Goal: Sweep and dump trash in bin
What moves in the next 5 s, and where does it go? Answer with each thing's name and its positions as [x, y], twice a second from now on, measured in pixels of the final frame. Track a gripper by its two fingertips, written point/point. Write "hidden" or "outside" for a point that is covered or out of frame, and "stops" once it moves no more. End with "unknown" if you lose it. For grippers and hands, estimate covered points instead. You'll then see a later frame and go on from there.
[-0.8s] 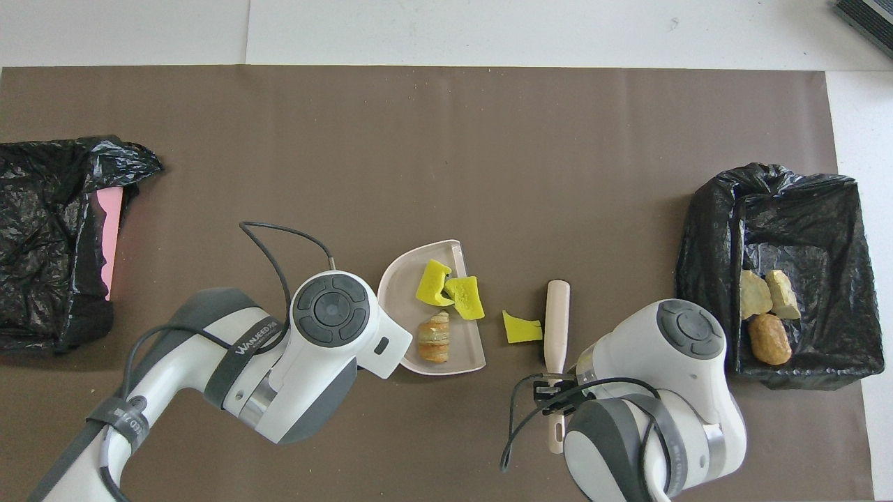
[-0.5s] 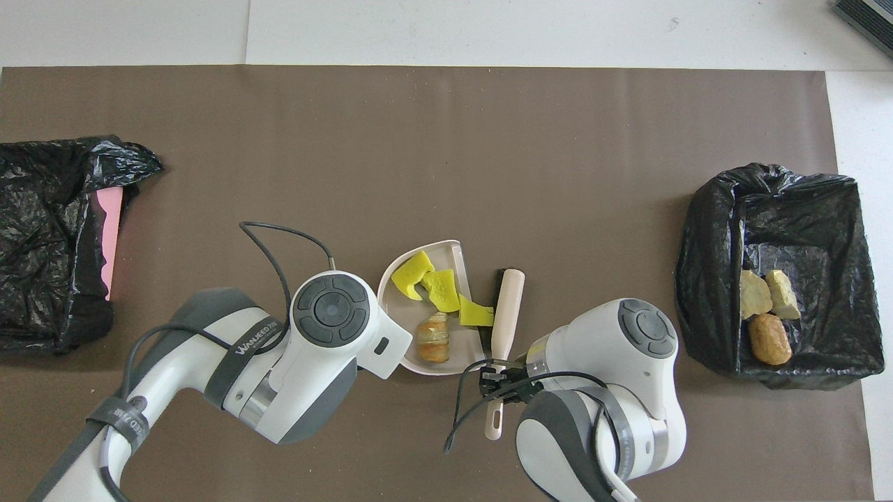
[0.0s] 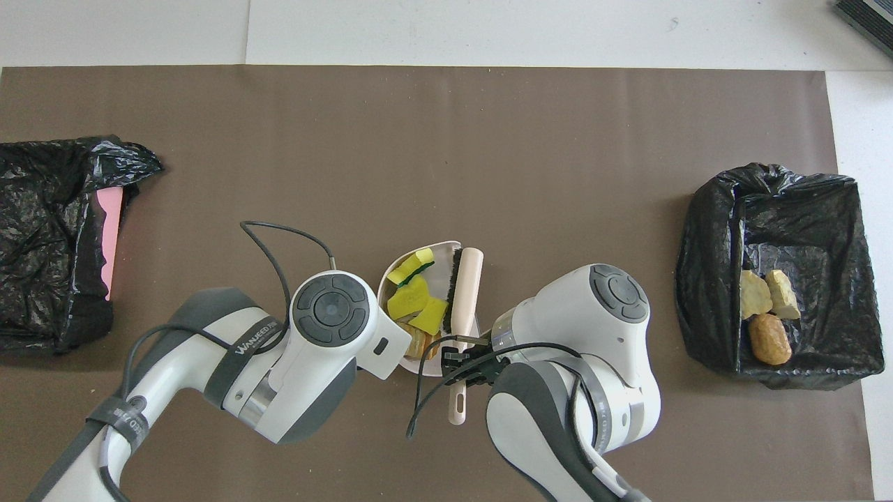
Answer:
beige dustpan: [420, 311] [416, 315] [380, 310] [320, 277] [179, 231] hidden hidden hidden hidden hidden [108, 198]
beige hand brush: [463, 332] [519, 357] [527, 365] [476, 398] [472, 415] stops
yellow sponge piece: [412, 265] [420, 265] [394, 259] [339, 228] [202, 178] hidden hidden hidden [8, 196] [7, 188] hidden
yellow sponge piece: [407, 297] [416, 298] [384, 292] [327, 259] [188, 212] hidden hidden hidden [3, 232] [1, 227] hidden
yellow sponge piece: [430, 315] [437, 318] [403, 314] [342, 283] [205, 240] hidden hidden hidden [21, 278] [31, 272] [31, 272]
small croissant: [417, 340] [414, 342] [375, 333] [313, 301] [173, 261] hidden hidden hidden hidden [35, 289] [35, 289]
robot's left gripper: [349, 332]/[346, 315] [347, 331]/[345, 314] [306, 311]/[306, 293] [217, 259]/[220, 241] [45, 229]/[47, 207] outside outside outside outside outside outside
robot's right gripper: [464, 382]/[451, 380] [537, 403]/[522, 405] [541, 426]/[524, 427] [485, 461]/[469, 461] [481, 471]/[466, 471] [481, 467]/[459, 467] [489, 444]/[435, 445] [559, 324]/[503, 314] [621, 267]/[556, 253] [714, 245]/[638, 222] [859, 237]/[774, 214]

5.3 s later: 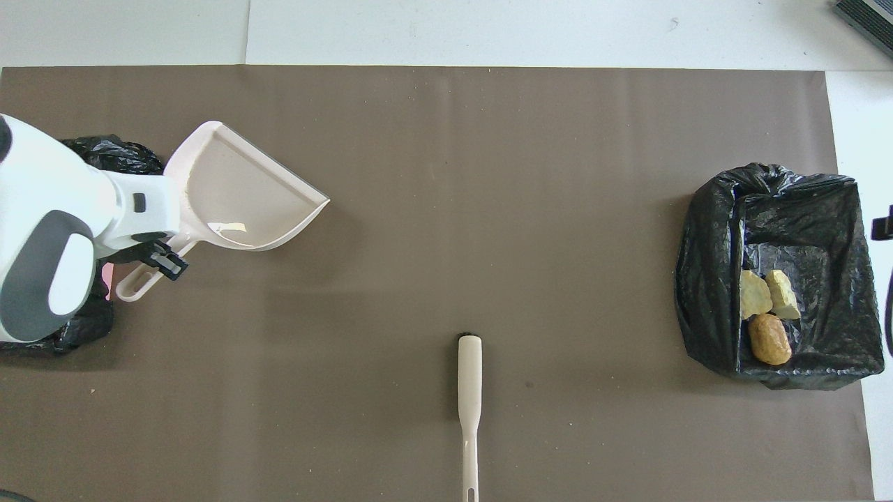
beige dustpan: [232, 204] [314, 195] [406, 188] [433, 195] [452, 199] stops
robot's left gripper: [164, 262]/[148, 250] [329, 263]/[312, 257] [395, 252]/[377, 250] [448, 262]/[431, 262] [465, 245]/[449, 247] [466, 243]/[448, 246] [477, 239]/[437, 245] [413, 196]/[358, 209] [259, 204]/[195, 208] [123, 264]/[37, 266] [67, 267]/outside
robot's right gripper: outside/[874, 227] outside/[890, 248] outside/[860, 251] outside/[848, 250] outside/[832, 250] outside/[832, 250] outside/[843, 251] outside/[829, 252] stops

